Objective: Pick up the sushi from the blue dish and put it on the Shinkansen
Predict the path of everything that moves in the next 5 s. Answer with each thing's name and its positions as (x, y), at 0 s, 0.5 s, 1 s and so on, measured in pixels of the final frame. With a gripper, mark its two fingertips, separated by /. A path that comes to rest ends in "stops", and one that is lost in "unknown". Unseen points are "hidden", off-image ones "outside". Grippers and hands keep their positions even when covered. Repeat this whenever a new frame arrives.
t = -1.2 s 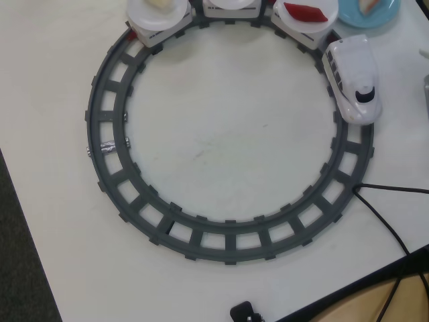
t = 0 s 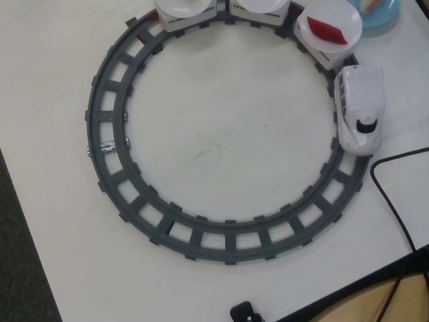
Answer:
red-edged white sushi: (368, 3) (368, 3) (368, 3) (368, 3) (380, 6) (394, 2) hidden hidden hidden hidden (356, 53)
white Shinkansen toy locomotive: (360, 109) (359, 122) (358, 134) (357, 146) (351, 158) (347, 169) (341, 179) (334, 189) (327, 198) (319, 205) (312, 212)
white train car with red tuna sushi: (328, 32) (336, 42) (344, 52) (351, 62) (357, 72) (361, 84) (364, 95) (365, 107) (365, 118) (364, 129) (363, 138)
white train car with plate: (260, 3) (272, 5) (284, 7) (296, 9) (306, 15) (315, 22) (325, 30) (333, 38) (341, 47) (347, 55) (351, 62)
white train car with pale sushi: (186, 3) (197, 2) (209, 2) (221, 1) (233, 1) (244, 1) (256, 2) (267, 3) (278, 5) (287, 7) (296, 10)
white robot gripper: outside outside outside (362, 3)/(377, 9) (375, 4)/(385, 10) outside (349, 29)/(361, 38) (343, 36)/(354, 45) (341, 43)/(354, 53) outside outside

